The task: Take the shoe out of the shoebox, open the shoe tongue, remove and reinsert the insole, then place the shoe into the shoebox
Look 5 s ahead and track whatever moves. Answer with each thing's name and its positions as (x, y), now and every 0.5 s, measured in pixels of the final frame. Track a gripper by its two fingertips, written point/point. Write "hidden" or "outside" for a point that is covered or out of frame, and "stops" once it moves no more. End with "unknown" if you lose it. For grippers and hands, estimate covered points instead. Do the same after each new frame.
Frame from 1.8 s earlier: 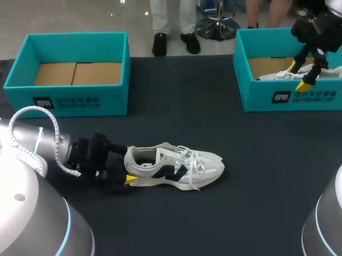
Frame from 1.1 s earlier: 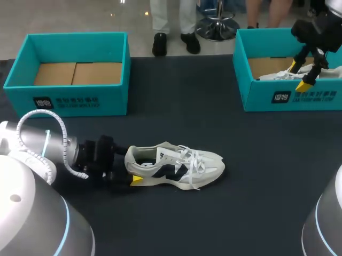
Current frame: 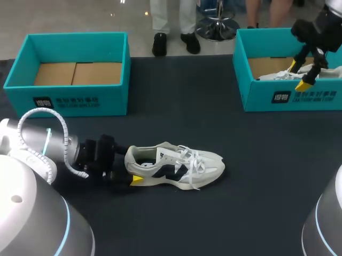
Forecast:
robot's right gripper: (298, 91)/(292, 74) (272, 90)/(280, 78) (258, 100)/(271, 88) (255, 96)/(271, 86) (232, 98)/(259, 93) (206, 108)/(235, 102) (204, 109)/(233, 101) (194, 125)/(226, 122) (170, 137)/(201, 131) (162, 141)/(192, 134) (160, 148)/(190, 144)

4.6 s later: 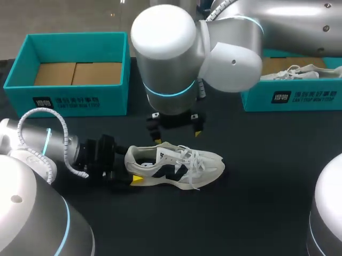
white sneaker tongue: (170, 157) (170, 157) (171, 157) (171, 157) (175, 155) (182, 155) (188, 155) (192, 156) (196, 157) (191, 150) (191, 148)
robot's right gripper: (162, 141)/(192, 134) (159, 149)/(188, 145) (150, 156)/(179, 151) (159, 161)/(178, 156) (168, 154)/(169, 154) (173, 153)/(173, 153) (190, 153)/(191, 153) (200, 155)/(201, 155) (199, 156)/(211, 158) (187, 149)/(216, 151) (176, 139)/(206, 132)

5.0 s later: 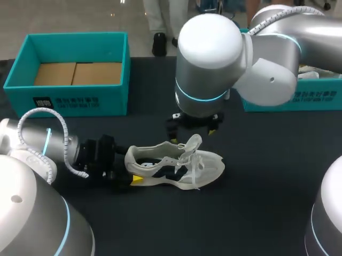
robot's right gripper: (176, 139)/(206, 132) (171, 142)/(197, 126) (170, 151)/(182, 131) (172, 140)/(173, 137) (163, 142)/(163, 142) (158, 152)/(158, 152) (157, 152)/(157, 152) (159, 158)/(159, 158) (165, 163)/(165, 163) (164, 165)/(165, 160) (164, 169)/(165, 162)

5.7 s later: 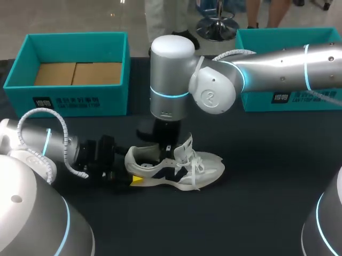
black insole with white logo: (175, 170) (175, 168) (177, 165) (172, 162) (166, 160) (161, 157) (157, 150) (153, 143) (150, 132) (149, 115) (148, 103)
robot's right gripper: (164, 168)/(164, 168) (165, 165)/(166, 165) (173, 161)/(173, 161) (168, 152)/(168, 151) (155, 148)/(155, 148) (155, 153)/(154, 147) (153, 154)/(152, 152) (147, 143)/(147, 143) (144, 125)/(144, 124) (141, 107)/(141, 107) (141, 90)/(141, 90)

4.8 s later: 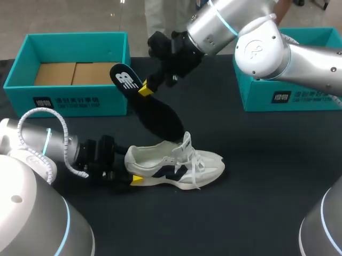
black insole with white logo: (149, 105) (148, 100) (146, 90) (159, 84) (163, 81) (167, 78) (170, 74) (171, 77) (180, 82) (202, 91) (210, 97)
robot's right gripper: (141, 94)/(141, 93) (141, 90)/(141, 90) (141, 79)/(141, 79) (155, 72)/(155, 72) (159, 65)/(159, 65) (164, 62)/(164, 62) (168, 57)/(168, 57) (168, 59)/(168, 59) (176, 64)/(177, 64) (204, 74)/(204, 74) (213, 83)/(213, 83)

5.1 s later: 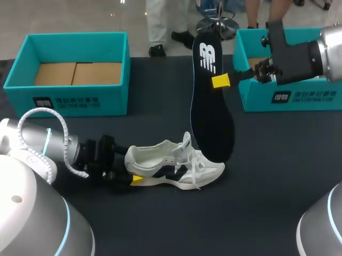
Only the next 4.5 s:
robot's left gripper: (141, 160)/(142, 179) (141, 160)/(142, 179) (141, 160)/(142, 179) (141, 160)/(142, 179) (141, 159)/(141, 181) (131, 155)/(133, 178) (128, 150)/(128, 172) (126, 147)/(126, 169) (122, 148)/(123, 170) (127, 145)/(126, 169)

